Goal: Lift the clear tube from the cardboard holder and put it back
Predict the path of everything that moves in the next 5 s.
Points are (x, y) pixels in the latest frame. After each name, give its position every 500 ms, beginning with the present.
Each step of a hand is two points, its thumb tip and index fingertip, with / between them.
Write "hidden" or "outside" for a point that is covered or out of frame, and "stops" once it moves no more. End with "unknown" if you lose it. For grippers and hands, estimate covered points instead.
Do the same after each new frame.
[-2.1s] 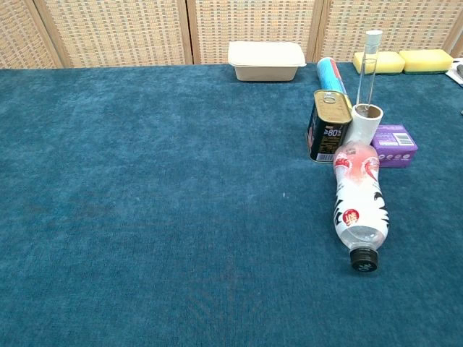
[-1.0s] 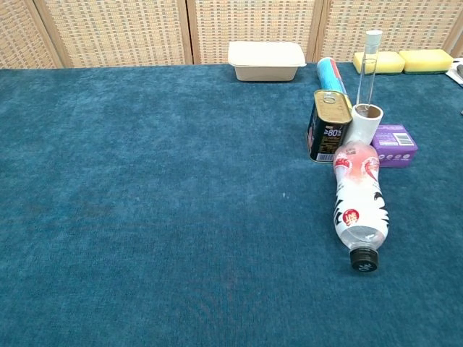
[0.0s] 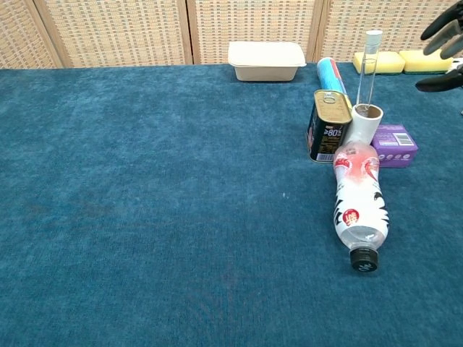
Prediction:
black five-fingered robot hand: (417, 86)/(422, 38) (377, 89)/(381, 43) (370, 85)/(374, 48) (378, 83)/(382, 41) (365, 93)/(374, 51) (353, 97)/(357, 57) (348, 100)/(352, 63) (351, 102)/(355, 66) (359, 101)/(363, 68) (359, 104)/(364, 73) (355, 106)/(361, 76)

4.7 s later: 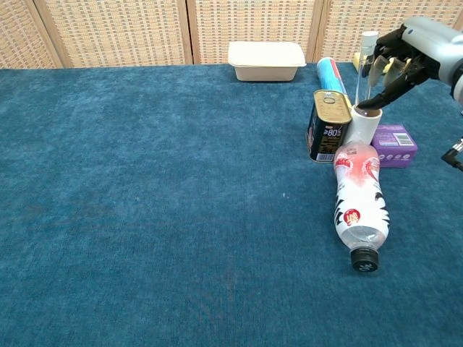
clear glass tube with white stopper: (363, 93) (363, 93) (365, 94) (366, 95) (367, 94) (368, 93) (368, 92) (366, 87) (367, 83) (369, 76) (373, 67)
black five-fingered robot hand: (358, 106)/(363, 76) (354, 105)/(359, 75) (352, 105)/(358, 77) (353, 103)/(361, 79) (355, 98)/(364, 80) (356, 96)/(365, 80) (354, 94)/(365, 78) (352, 89)/(363, 72) (353, 84)/(364, 68) (354, 77)/(365, 61) (358, 68)/(370, 50)

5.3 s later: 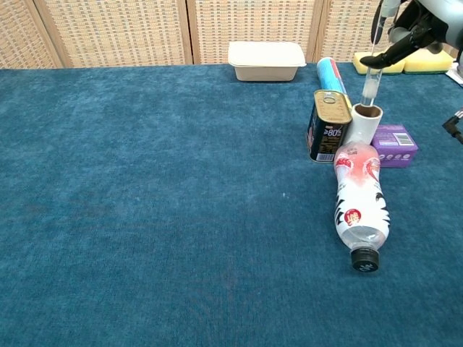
clear glass tube with white stopper: (376, 60) (383, 49) (390, 43) (393, 38) (397, 26) (412, 13) (418, 1) (415, 1) (424, 5) (444, 6) (451, 3)
black five-fingered robot hand: (361, 61)/(374, 43) (368, 46)/(382, 28) (373, 37)/(388, 19) (377, 30)/(392, 12) (375, 15)/(390, 3) (375, 8)/(391, 0) outside outside outside outside outside

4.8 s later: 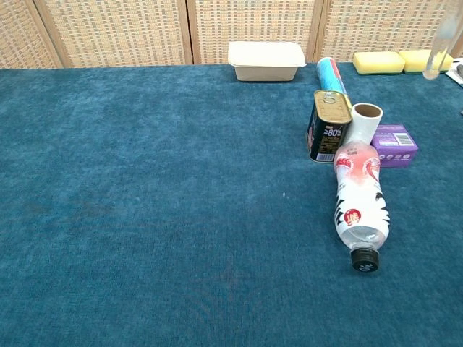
clear glass tube with white stopper: (456, 5) (443, 0) (462, 7) (462, 18) (462, 18) hidden hidden hidden (446, 21) (412, 26) (392, 29)
black five-fingered robot hand: outside outside outside (437, 3)/(452, 0) (435, 1)/(451, 0) outside outside outside (414, 8)/(431, 0) (377, 13)/(396, 0) (358, 15)/(378, 0)

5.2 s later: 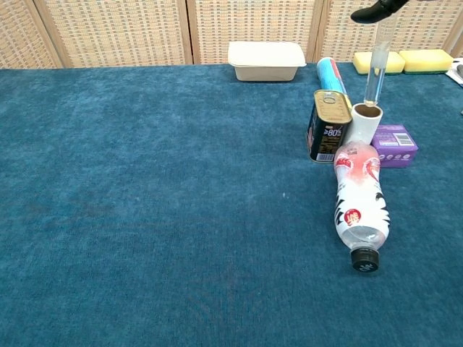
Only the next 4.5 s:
clear glass tube with white stopper: (385, 32) (368, 42) (372, 46) (367, 66) (361, 80) (357, 91) (358, 94) (367, 91) (372, 92) (372, 92)
black five-fingered robot hand: (352, 17)/(373, 0) (336, 30)/(360, 13) (340, 34)/(364, 18) (336, 59)/(358, 44) (330, 73)/(351, 59) (329, 86)/(347, 71) (341, 82)/(345, 63) (361, 66)/(356, 40) (399, 52)/(394, 19) outside

